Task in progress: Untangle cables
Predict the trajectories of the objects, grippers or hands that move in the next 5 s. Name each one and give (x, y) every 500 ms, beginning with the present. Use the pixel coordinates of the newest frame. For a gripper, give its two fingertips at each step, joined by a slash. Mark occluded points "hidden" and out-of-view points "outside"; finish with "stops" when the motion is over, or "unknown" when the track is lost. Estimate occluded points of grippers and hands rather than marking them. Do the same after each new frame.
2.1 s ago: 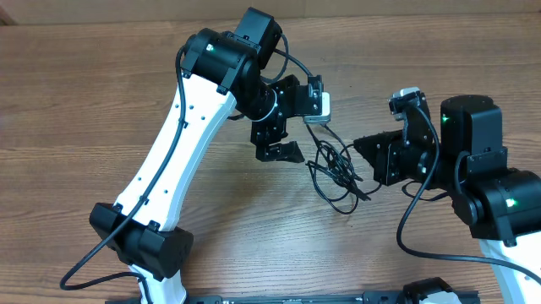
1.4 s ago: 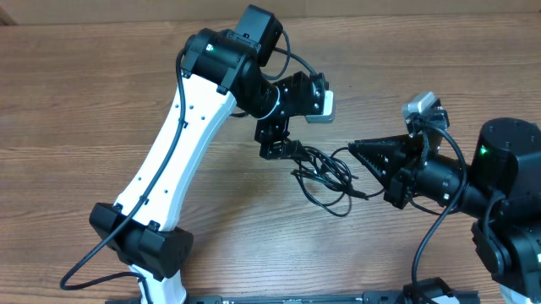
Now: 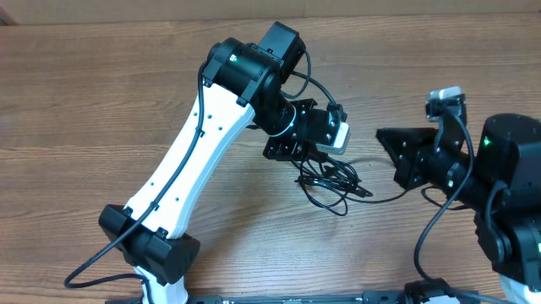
tangled black cables: (332, 178) (331, 179) (326, 178) (325, 177) (329, 176) (336, 170) (343, 162) (349, 155) (357, 139) (362, 121) (362, 115)
robot's left gripper: (323, 159)/(323, 160) (323, 159)/(323, 160) (315, 159)/(315, 159) (318, 157)/(317, 158) (315, 159)/(315, 160) (313, 160)/(313, 160) (313, 159)/(313, 159) (363, 117)/(363, 118) (379, 85)/(380, 85) (391, 63)/(391, 63) (390, 61)/(390, 62)
robot's right gripper: (381, 132)/(381, 132) (399, 132)/(401, 132) (358, 182)/(374, 165) (353, 173)/(353, 173) (368, 142)/(368, 142) (421, 125)/(421, 125) (410, 139)/(429, 137) (404, 158)/(424, 152) (403, 161)/(422, 155) (385, 163)/(402, 152) (379, 130)/(395, 133)

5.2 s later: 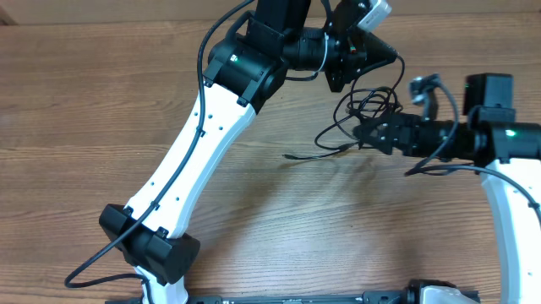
tangled black cables: (362, 112) (358, 111) (355, 109) (342, 125) (320, 131) (316, 130) (319, 130) (320, 130) (318, 129) (320, 136) (326, 146)
robot's left gripper: (393, 56)/(393, 56) (394, 53)/(394, 53) (394, 53)/(394, 53) (383, 51)/(384, 52) (326, 56)/(326, 56) (330, 56)/(330, 56) (330, 56)/(330, 56) (332, 54)/(332, 54) (332, 54)/(332, 54) (324, 69)/(324, 69) (317, 74)/(318, 74)
robot's right gripper: (356, 132)/(377, 135) (360, 129)/(367, 130) (363, 125)/(364, 125) (355, 133)/(355, 133) (350, 134)/(350, 134) (350, 131)/(378, 128) (339, 127)/(365, 126) (328, 124)/(353, 122) (332, 131)/(332, 131) (338, 125)/(338, 125) (355, 129)/(355, 129)

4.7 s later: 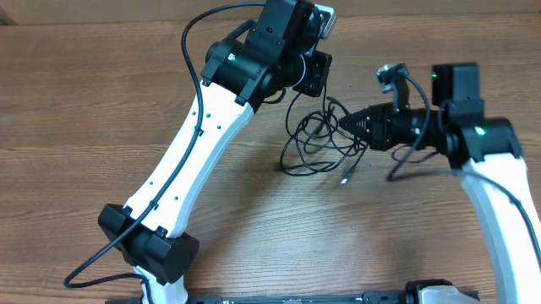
tangled black cables: (323, 140) (329, 150) (328, 148) (324, 143) (329, 150) (325, 155) (320, 158) (318, 159) (312, 160) (304, 167) (296, 173)
robot's left gripper: (320, 71)/(320, 71) (316, 75)/(317, 75) (316, 75)/(316, 75) (316, 75)/(316, 75) (340, 89)/(340, 89) (338, 87)/(338, 87) (345, 93)/(345, 93) (347, 94)/(347, 94) stops
robot's right gripper: (343, 123)/(343, 123) (366, 130)/(366, 130) (391, 139)/(398, 140) (381, 139)/(402, 143) (373, 135)/(410, 133) (358, 145)/(390, 127) (339, 150)/(356, 118) (326, 156)/(333, 121) (316, 149)/(318, 115) (306, 157)/(306, 132) (309, 161)/(309, 161)

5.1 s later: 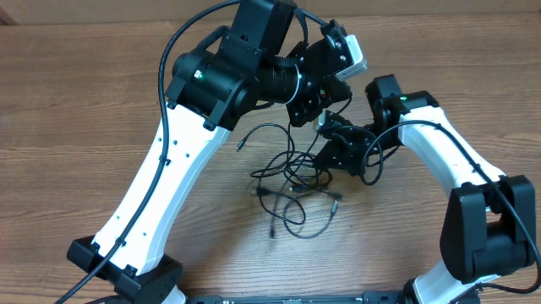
tangled black cables: (294, 175) (317, 168) (340, 162) (344, 166) (343, 168) (332, 165) (328, 167) (327, 169) (330, 167) (322, 165) (315, 154)
robot's left gripper: (346, 93)/(347, 95) (318, 99)/(331, 128) (300, 102)/(323, 146) (301, 113)/(316, 161) (303, 117)/(307, 177) (298, 115)/(302, 174) (315, 108)/(320, 162) (327, 125)/(329, 156) (327, 141)/(327, 141) (326, 140)/(326, 140) (329, 127)/(329, 127)
robot's right gripper: (316, 164)/(316, 164) (341, 157)/(341, 157) (354, 139)/(354, 139) (366, 145)/(366, 145) (361, 139)/(361, 139) (349, 126)/(349, 126) (346, 121)/(346, 121) (346, 121)/(346, 121) (346, 120)/(346, 120) (358, 116)/(370, 102) (371, 118)/(407, 106)

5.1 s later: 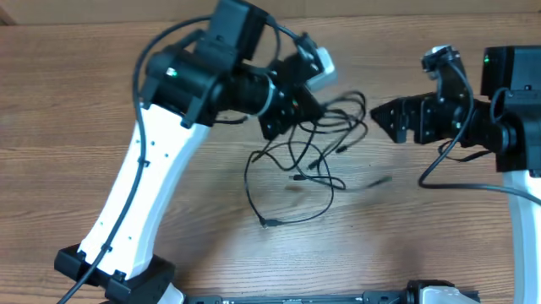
tangled black cables: (314, 151) (330, 115) (341, 96) (341, 99) (321, 102) (288, 120) (285, 142) (280, 151) (290, 156) (302, 159) (302, 158)
robot's left gripper: (320, 114)/(320, 114) (312, 87)/(312, 87) (335, 67)/(335, 67) (336, 71)/(336, 72) (318, 63)/(319, 63) (289, 76)/(290, 76) (282, 120)/(282, 121) (279, 128)/(280, 129) (288, 133)/(288, 137) (288, 132)/(288, 141) (282, 125)/(283, 151)
robot's right gripper: (376, 113)/(414, 105) (362, 108)/(394, 98) (359, 100)/(390, 90) (366, 90)/(403, 88) (400, 95)/(445, 101) (356, 114)/(378, 97) (344, 123)/(349, 87) (322, 130)/(321, 98) (312, 123)/(312, 123) (312, 123)/(312, 123) (311, 116)/(311, 116)

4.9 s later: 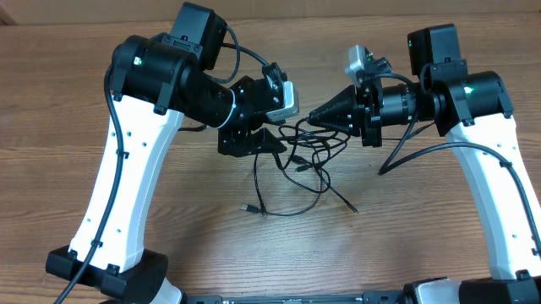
tangled black cables: (303, 159) (301, 157) (302, 156) (302, 155) (304, 154) (304, 155) (303, 156) (300, 157) (304, 151) (307, 148) (303, 157)
robot's left gripper: (283, 126)/(284, 150) (282, 123)/(284, 147) (290, 127)/(291, 140) (293, 134)/(293, 134) (293, 137)/(293, 137) stops
robot's right gripper: (311, 118)/(311, 118) (310, 115)/(310, 115) (310, 112)/(310, 112) (317, 105)/(317, 105) (412, 72)/(412, 72) (397, 101)/(409, 82) (329, 135)/(330, 94) (310, 136)/(309, 118) (307, 122)/(307, 122) (362, 63)/(362, 63) (453, 43)/(452, 43)

